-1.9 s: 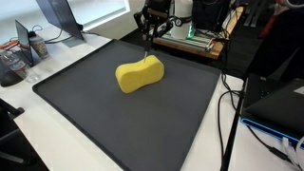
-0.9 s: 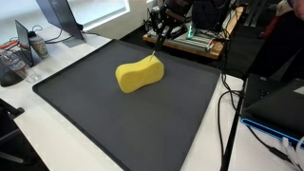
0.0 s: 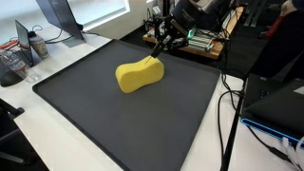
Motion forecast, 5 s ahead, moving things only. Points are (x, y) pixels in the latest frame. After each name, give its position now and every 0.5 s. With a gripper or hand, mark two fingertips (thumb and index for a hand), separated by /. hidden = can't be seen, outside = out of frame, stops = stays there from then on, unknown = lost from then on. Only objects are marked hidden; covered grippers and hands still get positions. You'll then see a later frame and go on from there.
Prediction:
thin wooden stick: (149, 59) (152, 65) (145, 66) (134, 66) (113, 59) (101, 53) (100, 53) (99, 53) (96, 41) (101, 35) (108, 39)
black robot gripper: (152, 55)/(154, 57) (155, 61)/(158, 64) (145, 63)/(148, 63) (130, 63)/(134, 61) (106, 54)/(114, 50) (92, 48)/(101, 43) (91, 48)/(99, 43) (90, 48)/(98, 44) (85, 35)/(93, 30) (91, 28)/(98, 23) (99, 32)/(106, 28)
human hand: (283, 7)/(281, 15) (282, 7)/(280, 15) (279, 7)/(278, 15) (277, 7)/(275, 15) (274, 7)/(272, 15) (272, 7)/(270, 15) (275, 6)/(273, 14) (277, 6)/(276, 14) (282, 5)/(281, 11) (283, 4)/(281, 11) (286, 4)/(284, 10)

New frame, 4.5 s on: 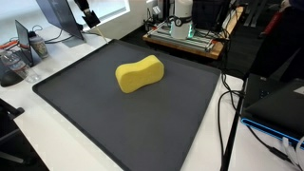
thin wooden stick: (102, 34) (108, 39) (115, 44) (118, 46) (121, 47) (123, 49) (131, 46) (140, 42) (150, 41) (163, 46) (166, 49)
black robot gripper: (92, 28)/(99, 23) (100, 32)/(107, 28) (108, 36)/(115, 34) (112, 38)/(119, 36) (115, 40)/(121, 38) (118, 42)/(124, 40) (127, 38)/(132, 37) (137, 33)/(141, 33) (147, 31)/(152, 31) (161, 36)/(166, 36) (166, 40)/(170, 41)
human hand: (283, 4)/(281, 10) (286, 4)/(285, 10) (289, 4)/(288, 10) outside outside outside outside outside outside outside (289, 6)/(288, 13)

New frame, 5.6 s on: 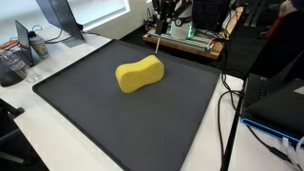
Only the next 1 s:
thin wooden stick: (158, 44) (147, 38) (146, 20)
black robot gripper: (158, 34)/(161, 35) (145, 29)/(149, 29) (142, 10)/(147, 8)
human hand: (281, 8)/(280, 16) (277, 8)/(275, 16) (272, 7)/(270, 16)

